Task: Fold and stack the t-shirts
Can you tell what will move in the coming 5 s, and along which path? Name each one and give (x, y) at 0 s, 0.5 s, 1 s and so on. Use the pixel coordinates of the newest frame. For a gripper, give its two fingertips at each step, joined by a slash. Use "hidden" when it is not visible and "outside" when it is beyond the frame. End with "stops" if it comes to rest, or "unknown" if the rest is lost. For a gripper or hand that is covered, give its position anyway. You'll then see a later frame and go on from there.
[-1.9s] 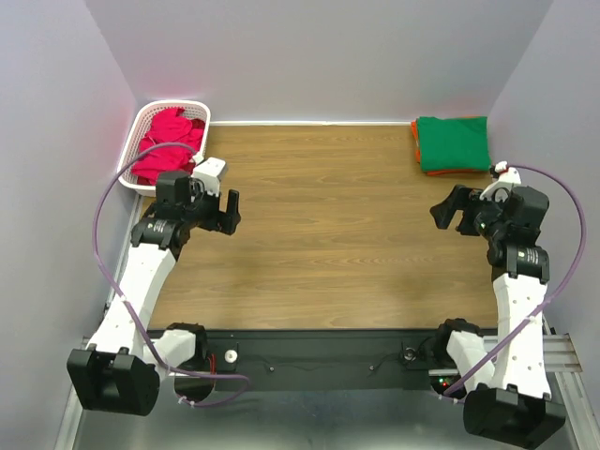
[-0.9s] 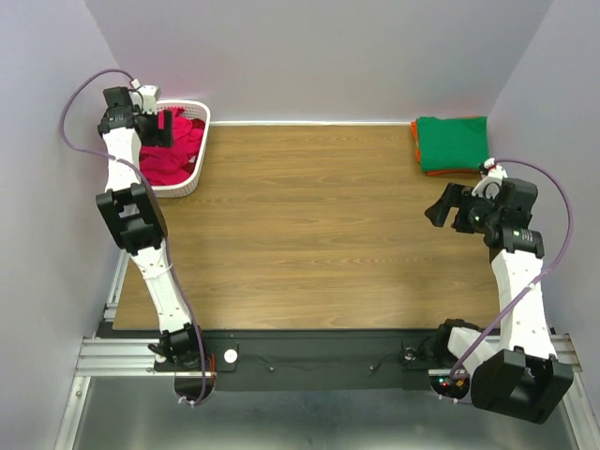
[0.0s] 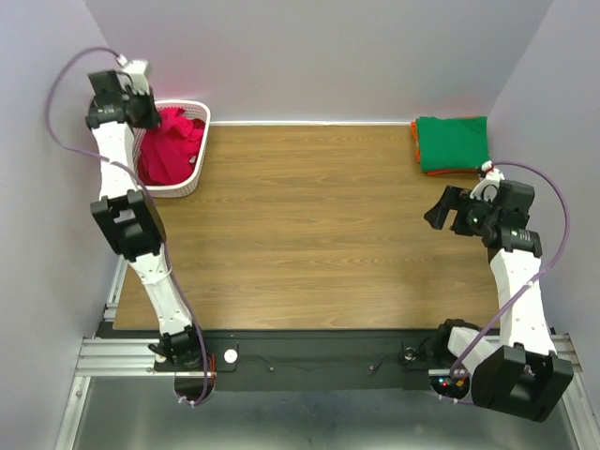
bright pink t-shirt: (167, 146) (237, 124) (303, 172) (304, 240) (299, 253) (297, 258) (297, 254) stops
robot's left gripper: (162, 118)/(162, 118) (218, 18)/(218, 18) (254, 9)/(254, 9) (197, 195)/(215, 193) (276, 189)/(288, 208) (303, 199)/(313, 218) (285, 205)/(285, 205) (247, 212)/(247, 212) (244, 215)/(248, 216) stops
robot's right gripper: (426, 214)/(453, 218) (427, 212)/(456, 216) (428, 211)/(456, 215) (433, 217)/(462, 213) (406, 272)/(424, 265) (391, 280)/(403, 275) (400, 284)/(400, 284) (421, 232)/(421, 232) (420, 223)/(428, 217) (415, 276)/(427, 260) (413, 271)/(419, 262)

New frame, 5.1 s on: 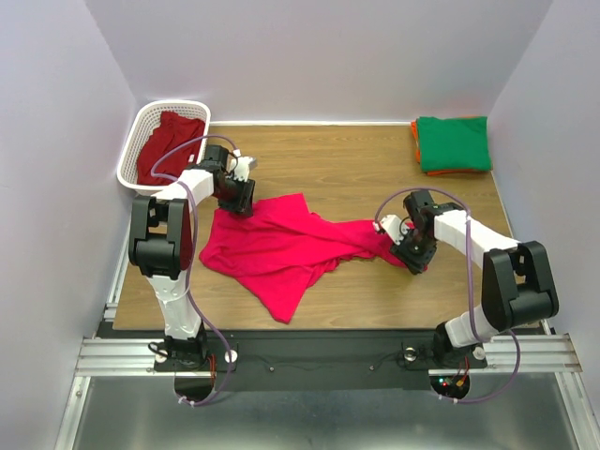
bright pink t-shirt: (295, 250) (295, 250) (295, 250) (295, 250) (294, 244) (301, 184) (324, 166) (341, 210) (352, 273) (340, 272) (331, 258)
robot's left gripper: (242, 213)/(253, 216) (250, 189)/(261, 194) (290, 185)/(300, 195) (295, 192)/(305, 204) (287, 178)/(287, 178) (223, 75)/(223, 75) (163, 80)/(163, 80) (87, 123)/(87, 123) (215, 176)/(215, 176) (241, 168)/(241, 168) (242, 150)/(242, 150)
robot's right gripper: (413, 273)/(418, 265) (421, 269)/(421, 269) (421, 269)/(421, 269) (421, 269)/(421, 269) (431, 241)/(431, 241) (461, 138)/(461, 138) (558, 84)/(558, 84) outside (462, 159)/(462, 159) (417, 175)/(417, 175) (416, 162)/(416, 162)

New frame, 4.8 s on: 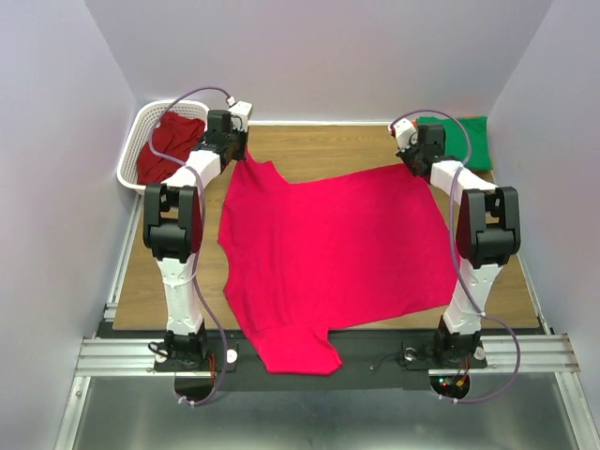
bright pink t-shirt: (331, 258) (332, 259) (334, 262) (338, 269) (338, 271) (338, 272) (338, 272) (335, 270) (330, 264) stops
robot's left gripper: (243, 149)/(243, 149) (240, 158)/(240, 158) (245, 193)/(245, 193) (253, 246)/(253, 246) (254, 252)/(254, 252) (257, 263)/(257, 263) (248, 239)/(256, 253) (241, 232)/(247, 237) (238, 199)/(247, 205) (240, 217)/(251, 227) (237, 243)/(247, 253)
robot's right gripper: (416, 163)/(416, 163) (416, 161)/(416, 161) (430, 164)/(430, 164) (431, 197)/(431, 197) (435, 196)/(435, 196) (435, 219)/(435, 219) (439, 204)/(445, 196) (423, 207)/(426, 204) (423, 209)/(429, 203) (409, 205)/(415, 197) (294, 194)/(300, 188)

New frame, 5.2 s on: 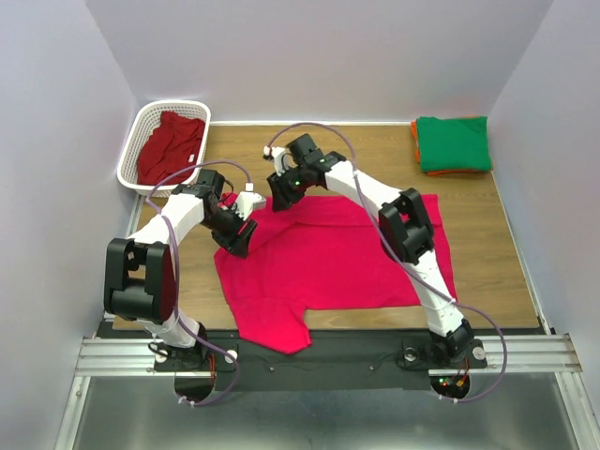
robot's left gripper: (237, 246)/(247, 256) (238, 245)/(247, 254) (239, 246)/(247, 254) (240, 245)/(247, 254) (240, 247)/(247, 255) (244, 251)/(244, 252) (243, 251)/(243, 251) (240, 254)/(240, 254) (238, 259)/(238, 259) (235, 257)/(240, 265) (246, 225)/(251, 230)
robot's right gripper: (274, 210)/(279, 205) (262, 214)/(267, 210) (259, 220)/(262, 218) (257, 216)/(263, 212) (258, 219)/(263, 216) (260, 219)/(260, 219) (257, 210)/(257, 210) (265, 222)/(265, 222) (265, 222)/(265, 222) (272, 240)/(276, 236) (371, 192)/(373, 191)

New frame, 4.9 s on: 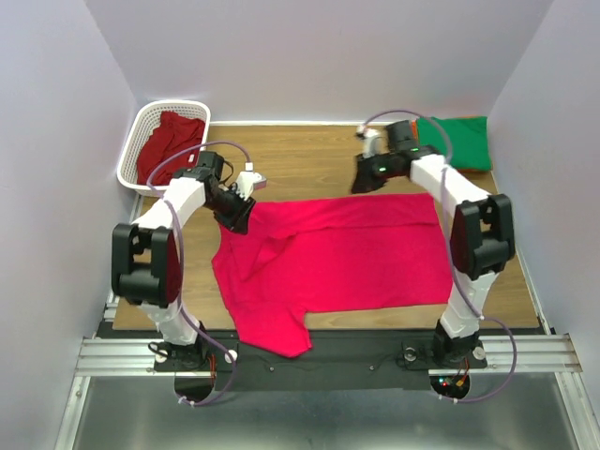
bright pink t-shirt: (327, 263) (327, 263) (327, 263) (328, 250) (327, 221) stops
robot's left gripper: (242, 227)/(248, 233) (282, 239)/(284, 241) (263, 232)/(267, 236) (239, 219)/(243, 221) (234, 177)/(243, 182) (222, 192)/(230, 202) (224, 227)/(231, 237) (224, 229)/(230, 239) (224, 233)/(230, 243) (231, 245)/(236, 258) (243, 255)/(246, 267)
robot's right gripper: (349, 193)/(351, 192) (400, 206)/(401, 206) (409, 208)/(410, 208) (412, 202)/(413, 202) (401, 180)/(414, 176) (423, 201)/(433, 194) (433, 260)/(438, 253) (435, 271)/(439, 264) (436, 265)/(441, 258) (440, 263)/(441, 261) (441, 260)/(441, 260)

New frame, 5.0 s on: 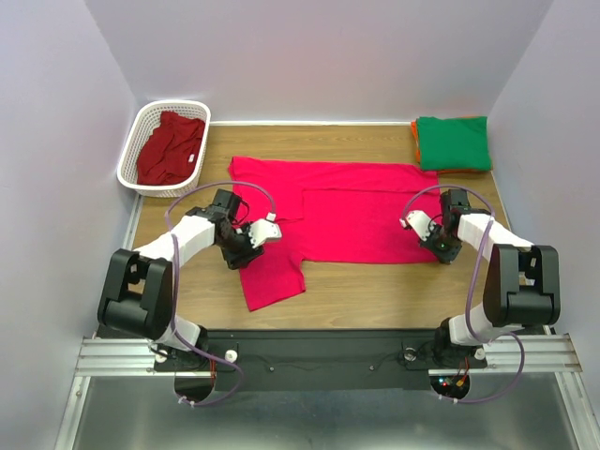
robot's left gripper: (243, 254)/(246, 267) (241, 267)/(241, 267) (230, 263)/(230, 263) (233, 226)/(233, 226) (238, 213)/(238, 213) (238, 208)/(238, 208) (225, 206)/(232, 215) (225, 237)/(230, 243) (225, 252)/(230, 258) (223, 256)/(229, 265) (234, 269)/(240, 279)
robot's right gripper: (441, 260)/(441, 260) (444, 260)/(444, 260) (450, 261)/(450, 261) (445, 234)/(445, 234) (439, 224)/(439, 224) (438, 213)/(438, 213) (439, 206)/(448, 198) (428, 235)/(435, 232) (438, 235)/(447, 232) (373, 214)/(383, 210) (307, 253)/(317, 251)

